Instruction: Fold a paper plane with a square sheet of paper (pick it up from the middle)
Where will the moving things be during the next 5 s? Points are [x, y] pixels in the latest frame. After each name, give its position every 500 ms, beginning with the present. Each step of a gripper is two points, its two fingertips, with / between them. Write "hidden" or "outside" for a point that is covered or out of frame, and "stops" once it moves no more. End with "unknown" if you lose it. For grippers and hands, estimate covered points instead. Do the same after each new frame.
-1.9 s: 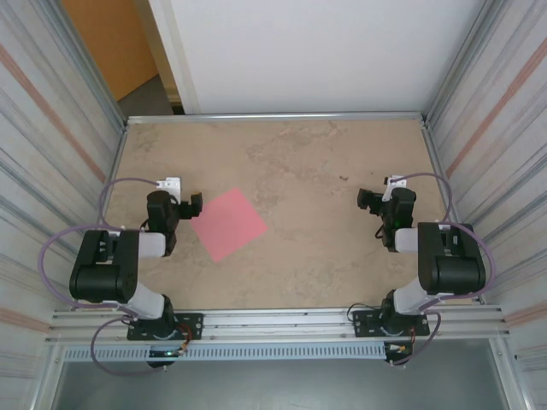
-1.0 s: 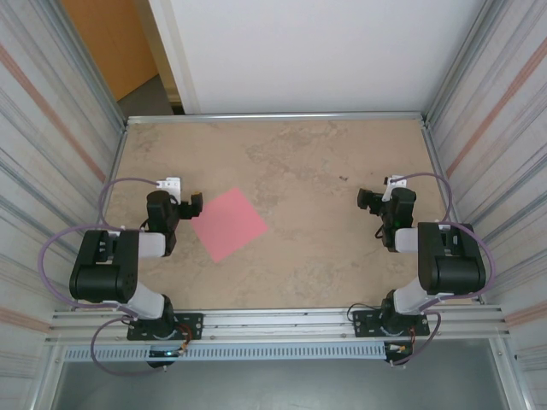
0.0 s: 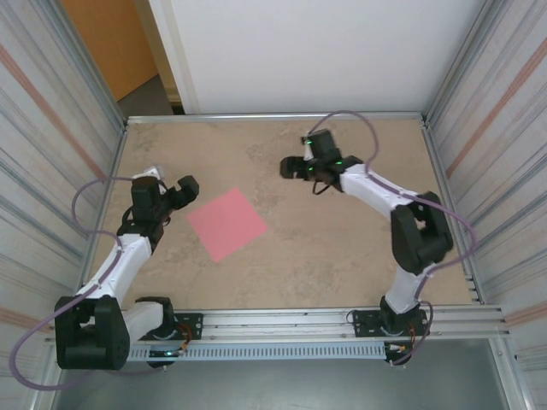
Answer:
pink square paper sheet: [227, 224] [227, 224] [229, 221] [285, 210] [286, 211] [287, 211] [285, 210] [282, 207] [279, 206] [275, 206] [274, 207]
robot's left gripper: [168, 194]/[192, 182] [173, 201]/[194, 188] [180, 204]/[197, 192] [216, 201]/[226, 195] [262, 206]/[265, 205] [267, 208]/[268, 207] [266, 211]/[267, 211] [268, 211]/[271, 209] [269, 207]/[276, 202] [267, 206]/[279, 197] [267, 208]/[276, 202]
robot's right gripper: [285, 168]/[306, 169] [234, 201]/[242, 200] [239, 203]/[247, 202] [298, 198]/[305, 201] [315, 200]/[321, 203] [311, 207]/[314, 209] [307, 205]/[310, 207] [297, 203]/[300, 204] [293, 202]/[296, 204] [285, 203]/[288, 205] [281, 204]/[285, 206]

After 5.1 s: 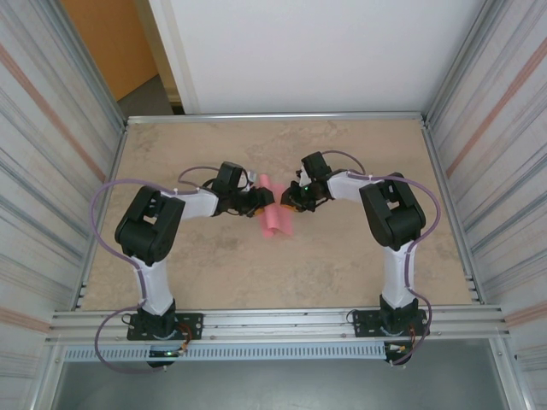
pink square paper sheet: [273, 207] [273, 190] [276, 181] [276, 179] [281, 181] [286, 182] [288, 188] [277, 204] [280, 208] stops
robot's left gripper: [267, 208]/[275, 202] [266, 192]/[269, 189] [270, 183]/[272, 180] [268, 181]/[270, 178] [266, 183]/[268, 180] [252, 195]/[260, 184] [236, 193]/[247, 178] [243, 201]/[253, 188] [259, 210]/[272, 202] [265, 212]/[276, 205] [270, 211]/[280, 206]
robot's right gripper: [282, 204]/[286, 206] [295, 187]/[306, 195] [282, 184]/[291, 192] [282, 179]/[286, 185] [284, 182]/[286, 184] [294, 182]/[294, 183] [292, 174]/[292, 175] [275, 193]/[275, 194] [285, 204]/[285, 204] [291, 207]/[291, 207] [294, 208]/[294, 208]

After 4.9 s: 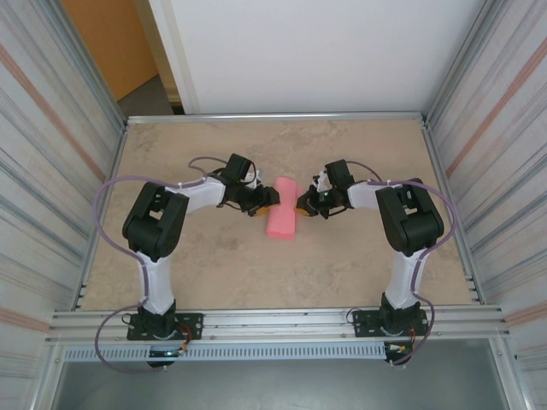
robot's left gripper: [269, 210]/[280, 205] [272, 213]/[280, 211] [271, 214]/[278, 212] [271, 214]/[279, 212] [271, 215]/[279, 212] [271, 215]/[279, 213] [271, 216]/[279, 214] [271, 216]/[279, 214] [271, 212]/[281, 209] [281, 199]/[286, 197] [286, 214]/[289, 213]
robot's right gripper: [294, 208]/[294, 208] [301, 211]/[304, 214] [310, 199]/[314, 203] [308, 202]/[312, 205] [304, 204]/[307, 207] [295, 205]/[299, 208] [287, 207]/[290, 209] [291, 212]/[292, 213] stops

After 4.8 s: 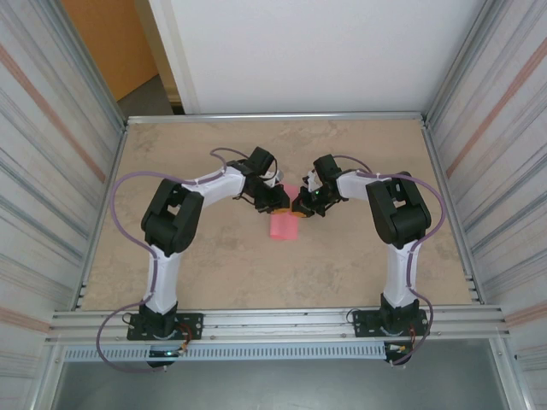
robot's left gripper: [286, 210]/[289, 209] [280, 212]/[283, 211] [261, 206]/[263, 205] [283, 207]/[285, 205] [263, 194]/[265, 193] [286, 200]/[288, 199] [264, 187]/[266, 185] [281, 189]/[283, 188] [276, 187]/[278, 186] [257, 181]/[259, 179] [281, 213]/[283, 212]

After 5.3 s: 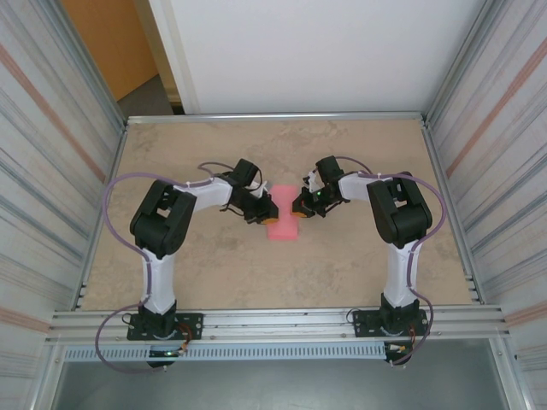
robot's left gripper: [277, 220]/[279, 219] [263, 227]/[265, 226] [276, 226]/[277, 225] [266, 240]/[268, 239] [269, 224]/[272, 222] [274, 210]/[278, 208] [273, 210]/[277, 207] [273, 210]/[277, 207] [273, 210]/[276, 207] [277, 202]/[280, 199] [276, 205]/[278, 204]
robot's right gripper: [293, 216]/[293, 216] [293, 216]/[293, 216] [293, 216]/[293, 216] [293, 216]/[293, 216] [290, 208]/[294, 210] [303, 220]/[311, 224] [299, 227]/[305, 231] [297, 229]/[302, 232] [295, 227]/[298, 228] [297, 228]/[297, 228] [292, 222]/[292, 222]

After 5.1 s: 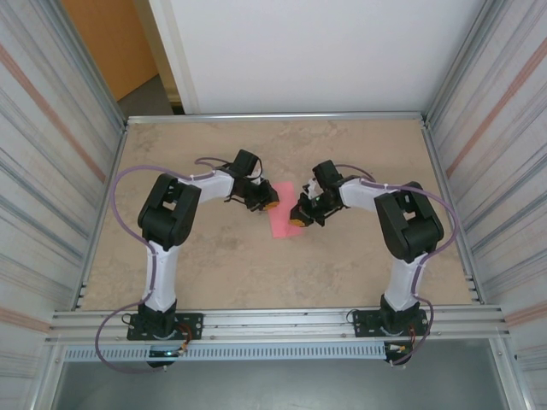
robot's left gripper: [276, 205]/[278, 204] [276, 205]/[278, 204] [276, 205]/[278, 204] [276, 205]/[278, 204] [276, 205]/[278, 204] [276, 205]/[278, 204] [276, 205]/[278, 204] [271, 199]/[276, 196] [254, 187]/[261, 182] [260, 200]/[262, 198] [273, 210]/[273, 210]
robot's right gripper: [289, 222]/[289, 222] [277, 216]/[277, 216] [276, 213]/[276, 213] [277, 213]/[277, 213] [277, 214]/[277, 214] [277, 215]/[277, 215] [276, 215]/[276, 215] [275, 213]/[278, 215] [272, 211]/[278, 215] [279, 215]/[279, 215] [279, 216]/[279, 216]

